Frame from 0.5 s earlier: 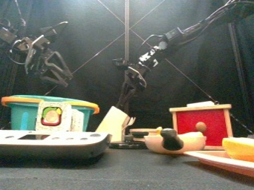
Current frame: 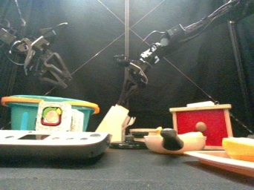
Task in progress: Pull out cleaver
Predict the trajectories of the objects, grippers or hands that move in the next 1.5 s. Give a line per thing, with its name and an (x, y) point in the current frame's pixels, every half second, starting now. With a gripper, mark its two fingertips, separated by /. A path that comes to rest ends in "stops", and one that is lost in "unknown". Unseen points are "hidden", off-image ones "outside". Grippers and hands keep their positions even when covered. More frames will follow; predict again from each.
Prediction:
toy cleaver with black handle: (115, 116) (121, 107) (127, 93) (131, 86)
right gripper: (120, 104)/(119, 104) (127, 94)/(126, 93) (133, 78)/(131, 77) (140, 69)/(139, 69)

